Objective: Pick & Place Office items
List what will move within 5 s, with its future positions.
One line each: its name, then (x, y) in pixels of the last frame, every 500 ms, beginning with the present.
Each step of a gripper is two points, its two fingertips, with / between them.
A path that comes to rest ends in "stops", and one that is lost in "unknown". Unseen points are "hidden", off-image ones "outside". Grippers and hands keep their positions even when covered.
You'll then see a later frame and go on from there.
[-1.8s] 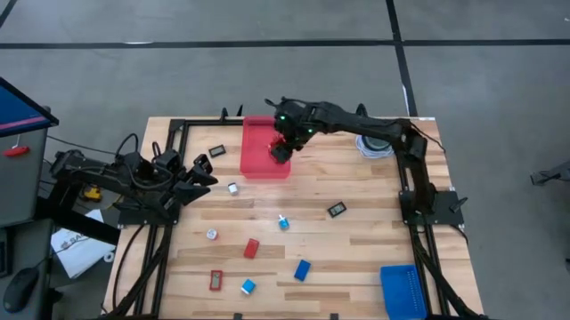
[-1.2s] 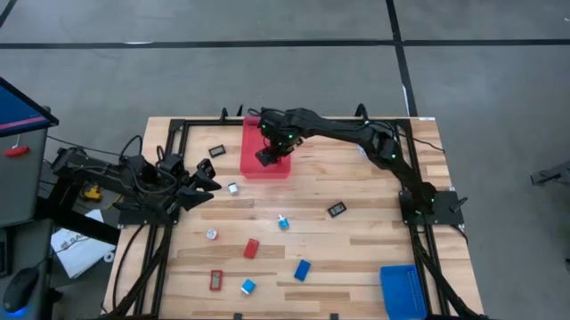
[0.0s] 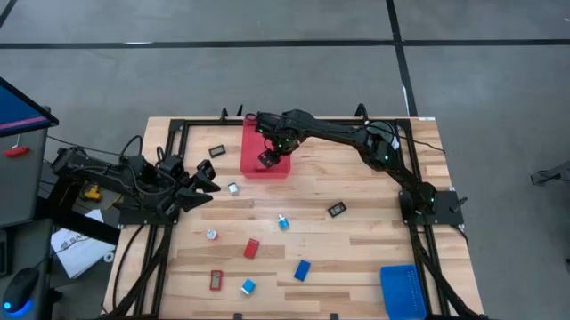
robot's left gripper: (220, 189)/(213, 197) (227, 199)/(220, 206) (228, 224)/(223, 231) (227, 218)/(225, 225) (211, 196)/(213, 204) (215, 201)/(221, 218) (221, 187)/(235, 186) (224, 188)/(237, 187) (230, 190)/(242, 188) (231, 188)/(237, 187) (240, 190)/(245, 190)
robot's right gripper: (274, 159)/(283, 152) (271, 173)/(276, 166) (293, 200)/(300, 187) (303, 223)/(313, 210) (315, 251)/(326, 240) (319, 253)/(331, 242) (311, 234)/(323, 225) stops

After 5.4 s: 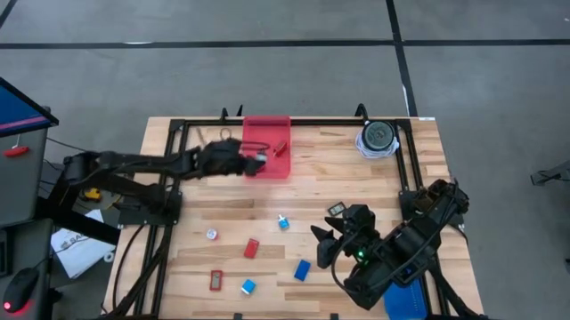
small white and black stamp: (260, 157) hidden hidden (250, 147) stops
small round blue stamp: (283, 222) (283, 222) (283, 222) (283, 222) (283, 222) hidden hidden hidden (286, 213) (265, 152) hidden
robot's left gripper: (261, 160)/(265, 161) (259, 134)/(264, 136) (252, 139)/(257, 142) (250, 138)/(256, 142) (263, 169)/(262, 178) (279, 224)/(272, 237) (289, 216)/(279, 229) (291, 219)/(282, 231) (289, 215)/(287, 221) (267, 144)/(271, 149) (257, 139)/(262, 143)
robot's right gripper: (311, 226)/(324, 218) (308, 216)/(321, 211) (307, 212)/(320, 207) (307, 212)/(320, 207) (308, 216)/(321, 211) (311, 223)/(324, 216) (310, 224)/(322, 218) (310, 225)/(322, 219) (311, 224)/(323, 218) (309, 216)/(322, 210) (307, 211)/(320, 205)

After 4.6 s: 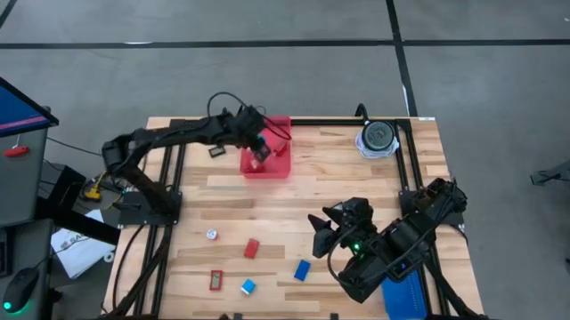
small round pink stamp: (212, 235) (212, 235) (212, 235) (212, 235) (212, 235) (212, 235) (212, 235) (212, 235) (211, 235) (209, 235) (225, 215)
robot's left gripper: (259, 138)/(264, 142) (258, 138)/(263, 142) (256, 131)/(263, 138) (270, 137)/(274, 145) (257, 168)/(259, 177) (246, 195)/(247, 204) (246, 198)/(246, 207) (245, 201)/(245, 211) (225, 220)/(226, 232) (213, 228)/(211, 243) (215, 229)/(212, 244)

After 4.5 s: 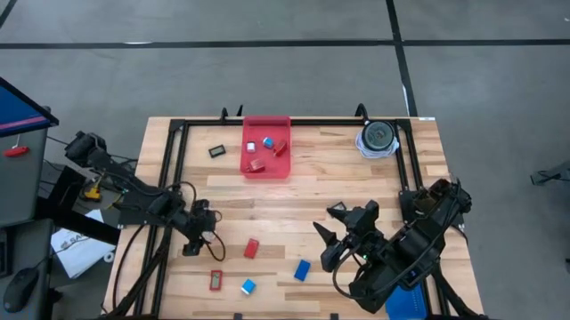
small round pink stamp: (209, 235) (225, 215) (241, 196) (257, 177) hidden hidden (257, 154) stops
robot's left gripper: (213, 228)/(211, 243) (215, 229)/(212, 244) (219, 229)/(219, 237) (260, 176)/(263, 182) (269, 144)/(273, 148) (263, 146)/(266, 151) (260, 131)/(268, 141) (240, 199)/(239, 210) (230, 249)/(227, 265) (241, 272)/(237, 291) (246, 272)/(252, 286)
robot's right gripper: (313, 222)/(326, 210) (313, 222)/(326, 210) (313, 222)/(326, 210) (313, 220)/(326, 209) (311, 213)/(324, 203) (311, 214)/(324, 204) (313, 217)/(325, 207) (315, 220)/(327, 209) (316, 224)/(328, 212) (321, 238)/(332, 225) (321, 248)/(331, 234)

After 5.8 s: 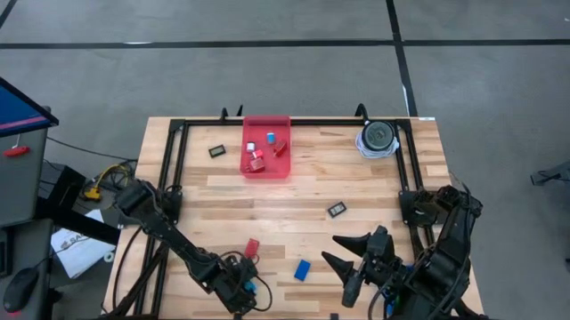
square blue and white stamp: (248, 287) (252, 267) (261, 212) hidden hidden hidden hidden hidden (274, 154) stops
robot's left gripper: (248, 282)/(254, 297) (246, 270)/(249, 277) (269, 208)/(273, 215) (258, 148)/(263, 153) (263, 149)/(268, 154) (265, 143)/(270, 147) (266, 138)/(275, 147) (225, 134)/(233, 142) (208, 140)/(214, 155) (209, 147)/(214, 160) (210, 150)/(215, 160)
robot's right gripper: (322, 253)/(332, 239) (324, 257)/(333, 242) (322, 253)/(332, 238) (325, 241)/(335, 230) (318, 222)/(330, 213) stops

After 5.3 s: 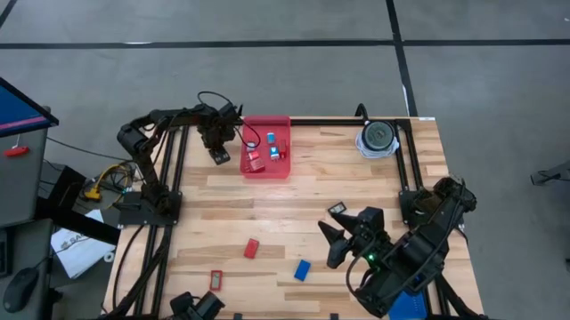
small black ink pad: (216, 151) (221, 163) (230, 183) (252, 231) (261, 254) (268, 253) (267, 254) (264, 254) stops
robot's left gripper: (212, 149)/(216, 156) (212, 156)/(216, 160) (227, 176)/(228, 180) (253, 235)/(249, 238) (263, 266)/(257, 269) (267, 260)/(260, 263) (263, 261)/(256, 264) (254, 265)/(247, 267) (259, 258)/(251, 260) stops
robot's right gripper: (319, 221)/(331, 214) (319, 221)/(331, 214) (321, 232)/(332, 221) (303, 261)/(309, 242) (291, 259)/(294, 238) (279, 259)/(278, 238) (276, 264)/(270, 243) (282, 265)/(275, 245) (276, 260)/(271, 244) (265, 266)/(259, 250) (261, 262)/(258, 253)

